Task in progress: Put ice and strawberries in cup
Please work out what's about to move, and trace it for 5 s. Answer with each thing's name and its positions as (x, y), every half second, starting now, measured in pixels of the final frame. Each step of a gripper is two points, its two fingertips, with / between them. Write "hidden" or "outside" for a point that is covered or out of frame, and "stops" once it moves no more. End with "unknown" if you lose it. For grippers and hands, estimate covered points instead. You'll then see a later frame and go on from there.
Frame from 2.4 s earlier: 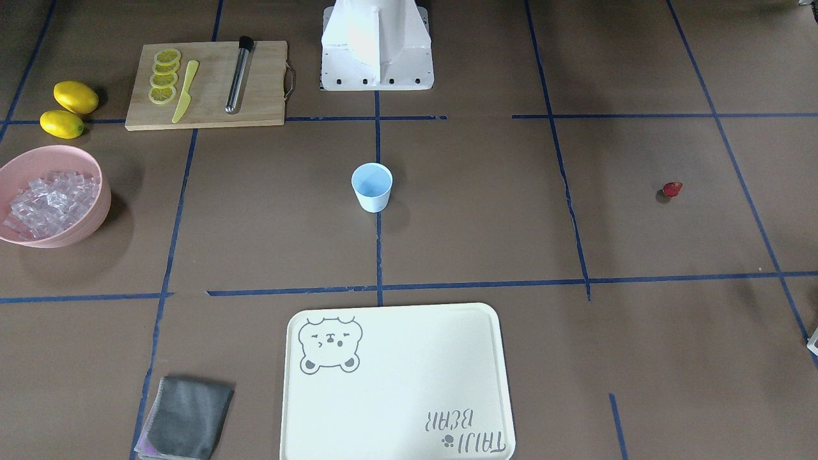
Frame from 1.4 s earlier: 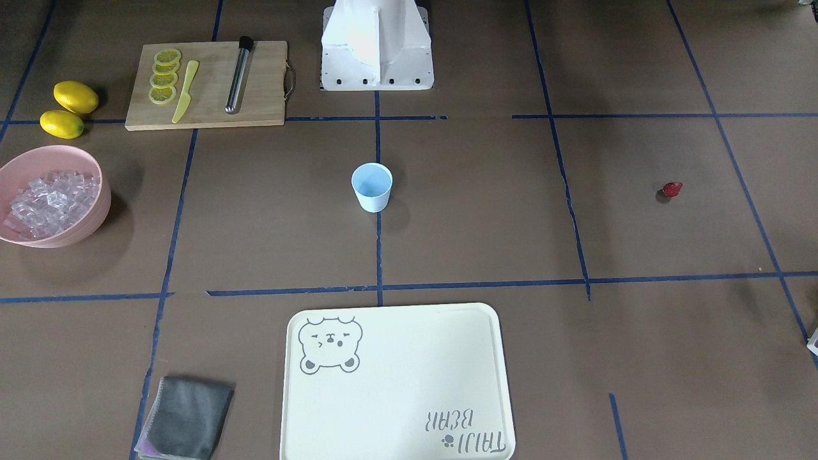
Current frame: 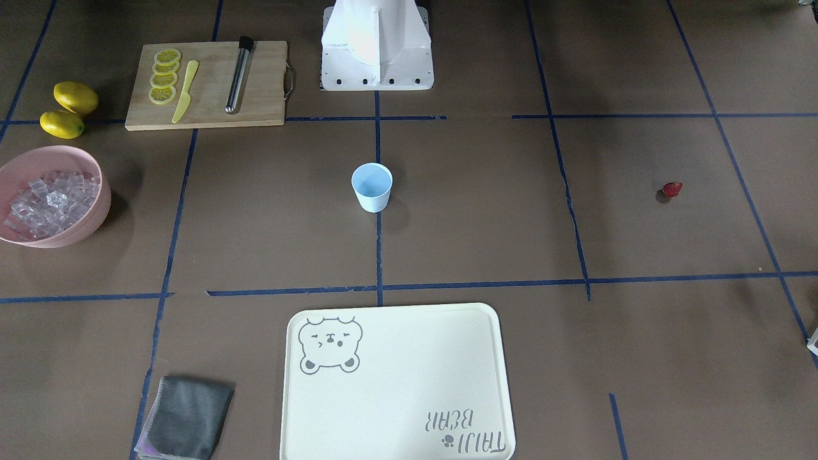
robot's right gripper: outside (9, 205)/outside (21, 203)/outside (32, 205)/outside (35, 204)/outside (38, 203)/(2, 217) (39, 204)/(5, 217) (41, 204)/(9, 216) (39, 205)/(12, 215) (32, 207)/(18, 212) (28, 205)/(15, 210)

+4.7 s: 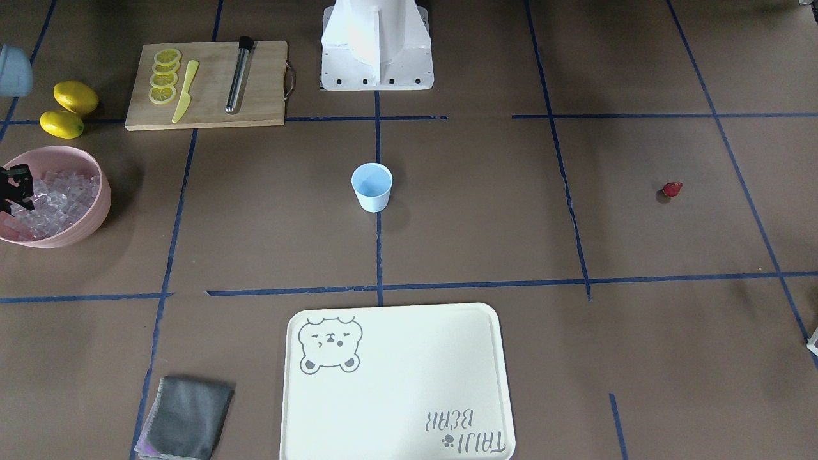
clear ice cube: (20, 210) hidden hidden (50, 176) (148, 171) (292, 162) (346, 169) (360, 174) (370, 179) hidden hidden
robot's right gripper: (31, 207)/(19, 211) (15, 201)/(2, 206) outside (28, 171)/(13, 177) (186, 162)/(173, 167) (303, 159)/(291, 163) (355, 165)/(343, 168) (372, 170)/(361, 173) (374, 173)/(363, 175) (377, 172)/(363, 176) (382, 171)/(359, 177)

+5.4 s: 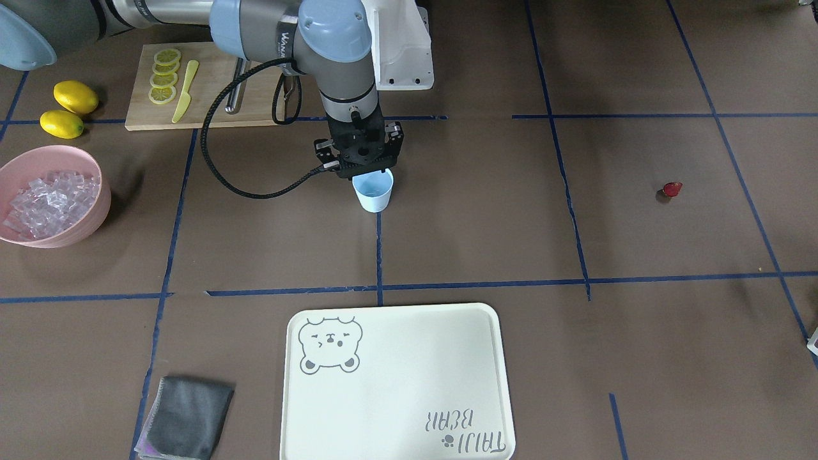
robot's right gripper: (380, 171)/(353, 177) (330, 165)/(278, 176) (232, 164)/(175, 178) (134, 160)/(73, 178) (79, 151)/(18, 171) (53, 157)/outside (46, 169)/outside (48, 179)/outside (60, 178)/(7, 196) stops

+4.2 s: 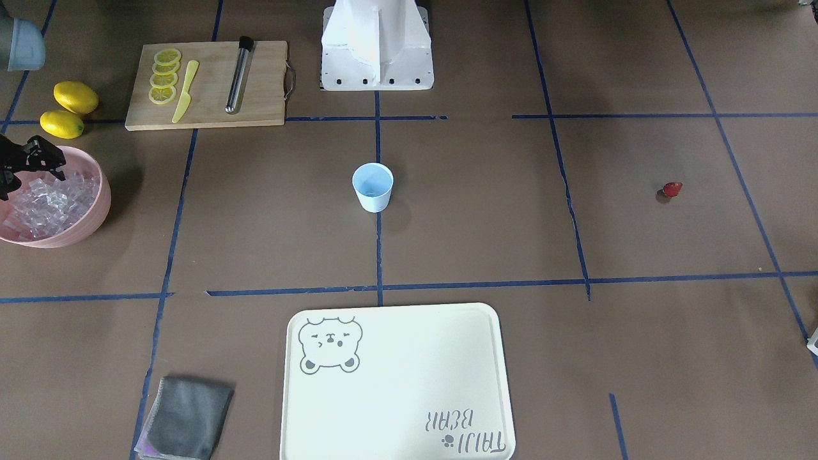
clear ice cube: (38, 189) (38, 189) (38, 189) (38, 189) (38, 189) (37, 188) (36, 187) (29, 166) (51, 150) (164, 155) (276, 167)
robot's right gripper: (62, 178)/(10, 196) (62, 178)/(11, 196) (59, 180)/(15, 195) (58, 182)/(22, 194) (56, 183)/(26, 194) (51, 185)/(32, 192) (47, 186)/(35, 190) (37, 161)/(24, 165) (48, 148)/(33, 153) (162, 154)/(148, 159) (296, 163)/(283, 166)

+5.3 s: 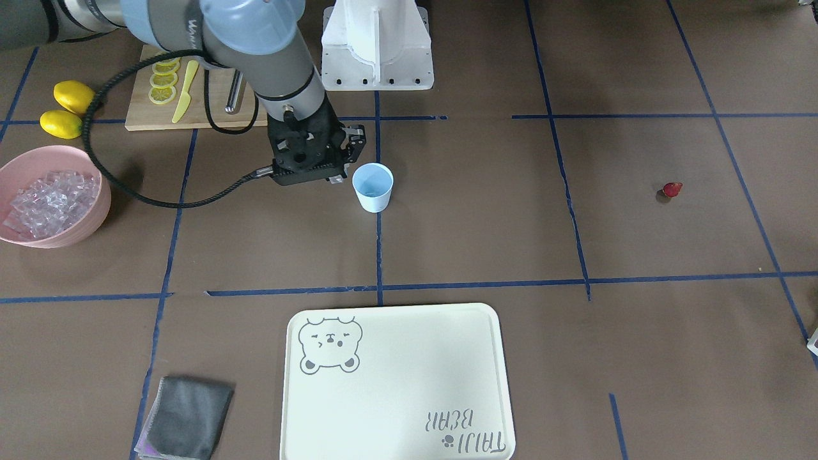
clear ice cube: (335, 176) (355, 177) (369, 179) (371, 184) (373, 193) hidden hidden hidden hidden hidden hidden
robot's left gripper: outside outside outside outside outside outside outside outside outside outside outside/(801, 158)
robot's right gripper: (343, 174)/(330, 177) (375, 180)/(364, 182) (379, 176)/(368, 178) (379, 178)/(368, 179) (381, 177)/(366, 180) (384, 176)/(362, 179) (377, 169)/(331, 176) (290, 161)/(233, 172) (192, 156)/(131, 174) (129, 166)/(69, 186) (83, 175)/(24, 196)

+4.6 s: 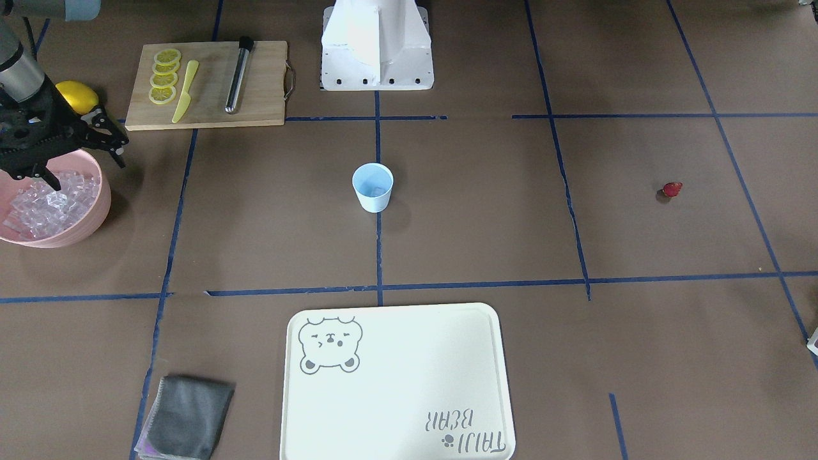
clear ice cube: (55, 199) (55, 199) (55, 199) (55, 199) (55, 199) (55, 199) (55, 199) (55, 199) (55, 199) (52, 185) (47, 163)
robot's left gripper: outside outside/(798, 158) outside/(784, 158) stops
robot's right gripper: (122, 166)/(63, 187) (79, 177)/(19, 198) (73, 190)/(17, 211) (65, 197)/(11, 217) (73, 194)/(21, 213) (80, 189)/(32, 207) (80, 190)/(37, 206) (77, 192)/(43, 205) (73, 193)/(45, 204) (66, 196)/(54, 200) (59, 170)/(47, 175)

